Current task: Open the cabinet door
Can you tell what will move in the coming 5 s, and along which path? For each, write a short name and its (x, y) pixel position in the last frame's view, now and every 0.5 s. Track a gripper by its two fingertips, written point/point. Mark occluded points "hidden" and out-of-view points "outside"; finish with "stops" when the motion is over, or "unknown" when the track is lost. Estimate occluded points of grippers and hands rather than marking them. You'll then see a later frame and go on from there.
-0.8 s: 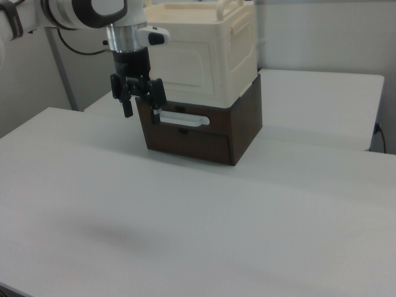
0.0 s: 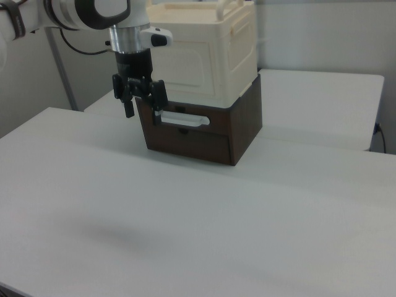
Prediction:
cream cabinet door with orange handle: (174, 67) (174, 67) (174, 67) (174, 67) (174, 67) (174, 67) (174, 67) (173, 68) (171, 70) (169, 73) (167, 76)
gripper: (157, 124)/(132, 117) (158, 117)/(133, 111) (156, 91)/(131, 83) (155, 76)/(132, 70) (151, 69)/(130, 65) (148, 66)/(130, 63) (149, 67)/(137, 66) (142, 65)/(138, 64) (139, 70)/(136, 69) (129, 84)/(125, 84) (143, 114)/(118, 113)

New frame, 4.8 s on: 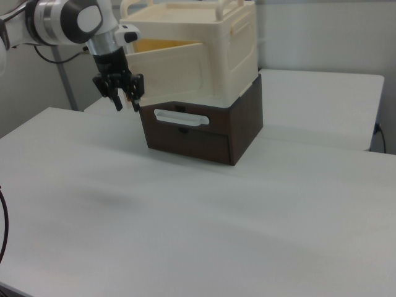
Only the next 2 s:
gripper: (137, 110)/(122, 109) (150, 116)/(119, 114) (144, 120)/(114, 115) stops

